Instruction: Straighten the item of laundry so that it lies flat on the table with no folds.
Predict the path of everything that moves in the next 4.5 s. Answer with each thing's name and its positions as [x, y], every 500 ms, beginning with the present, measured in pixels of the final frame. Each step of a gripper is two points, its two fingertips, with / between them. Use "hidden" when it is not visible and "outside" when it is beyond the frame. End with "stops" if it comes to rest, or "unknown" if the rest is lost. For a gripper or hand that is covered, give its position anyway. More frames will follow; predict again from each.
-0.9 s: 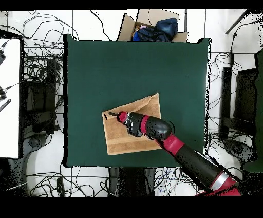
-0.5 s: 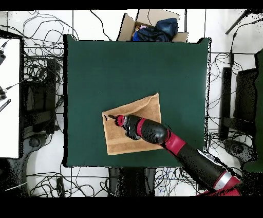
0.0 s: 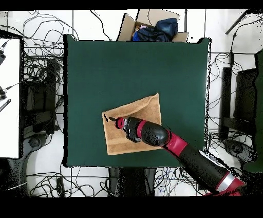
tan towel: [133, 127] [133, 127] [133, 127] [133, 127] [133, 127] [133, 126] [132, 123] stops
gripper: [110, 118]/[115, 118] [109, 118]/[114, 118] [106, 119]/[111, 119] [102, 120]/[107, 120] [101, 119]/[106, 118] [105, 111]/[111, 110] [112, 99]/[118, 98] [116, 92]/[122, 91] [115, 97]/[122, 95] [126, 111]/[133, 110]

